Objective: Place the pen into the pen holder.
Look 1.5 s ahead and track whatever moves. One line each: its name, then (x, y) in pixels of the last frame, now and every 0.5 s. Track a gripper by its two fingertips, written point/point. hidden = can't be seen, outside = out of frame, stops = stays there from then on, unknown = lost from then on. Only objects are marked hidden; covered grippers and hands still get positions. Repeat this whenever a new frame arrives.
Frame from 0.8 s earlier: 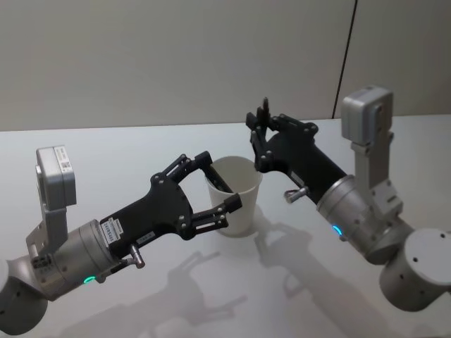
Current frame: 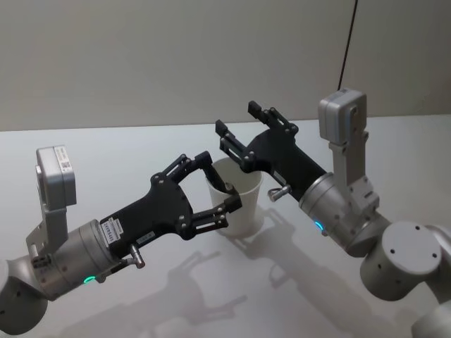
robot's right gripper: (219, 126)/(248, 108) (213, 129)/(256, 102) stops

